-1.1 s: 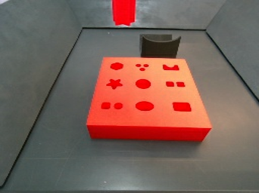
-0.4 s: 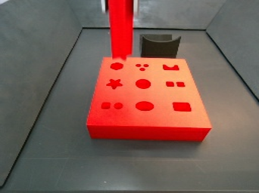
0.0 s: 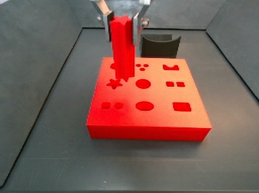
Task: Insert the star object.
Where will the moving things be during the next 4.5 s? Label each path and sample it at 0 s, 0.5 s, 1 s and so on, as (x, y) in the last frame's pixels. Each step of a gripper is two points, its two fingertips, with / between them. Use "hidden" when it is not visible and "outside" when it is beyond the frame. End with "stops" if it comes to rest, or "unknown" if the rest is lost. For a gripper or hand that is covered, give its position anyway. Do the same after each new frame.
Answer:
red star peg: (123, 48) (110, 48) (108, 55) (112, 57) (113, 59) (113, 63) (112, 65) (111, 68) (111, 74) (111, 79)
gripper: (134, 42)/(112, 39) (121, 45)/(104, 40) (116, 52)/(101, 46) (121, 52)/(106, 46) (121, 56)/(107, 50) (121, 60)/(106, 55) (120, 62)/(106, 57) (119, 68)/(104, 63) (119, 75)/(106, 69) (119, 80)/(106, 74)

